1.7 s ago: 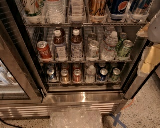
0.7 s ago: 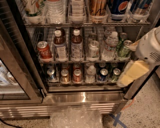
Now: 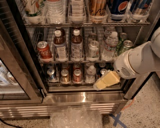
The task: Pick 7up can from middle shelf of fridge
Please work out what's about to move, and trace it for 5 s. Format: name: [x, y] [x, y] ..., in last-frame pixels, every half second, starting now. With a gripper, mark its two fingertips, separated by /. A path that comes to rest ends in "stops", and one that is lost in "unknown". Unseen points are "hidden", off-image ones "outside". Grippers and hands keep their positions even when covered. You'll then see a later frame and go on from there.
steel-framed fridge door: [144, 73] [144, 73] [146, 71] [148, 68] [150, 67] [150, 67] [149, 67] [149, 69] [148, 71] [146, 72] [146, 72]
robot gripper with yellow fingers: [95, 88]/[114, 59] [92, 86]/[112, 60] [83, 86]/[106, 65] [72, 87]/[98, 73] [68, 80]/[96, 71] [69, 78]/[97, 69] [72, 72]/[100, 66] [74, 65]/[103, 63] [74, 62]/[103, 61] [76, 61]/[101, 61] [80, 59]/[101, 59]

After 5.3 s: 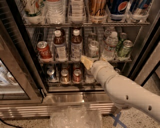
white 7up can: [93, 49] [93, 49] [93, 49] [93, 49] [93, 49] [93, 49] [93, 49] [93, 49] [94, 49] [95, 47] [96, 41]
steel-framed fridge door: [147, 72] [147, 71] [146, 72] [147, 72] [147, 71] [148, 70] [148, 69] stops
robot gripper with yellow fingers: [82, 57]/[101, 57] [83, 56]/[103, 56] [85, 55]/[104, 56] [86, 53]/[104, 53] [86, 50]/[104, 50] [85, 49]/[103, 49] [84, 48]/[102, 47] [85, 47]/[102, 46] [86, 47]/[101, 46] [88, 44]/[102, 44] [89, 38]/[104, 38]

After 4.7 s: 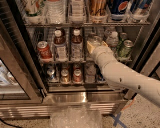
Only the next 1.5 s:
white 7up can: [95, 45] [96, 39] [97, 41] [97, 47]
second silver can: [92, 41] [93, 44] [93, 48] [94, 54]
robot gripper with yellow fingers: [88, 42]/[103, 42] [89, 36]/[105, 36] [90, 39]/[106, 38] [90, 45]/[106, 44]

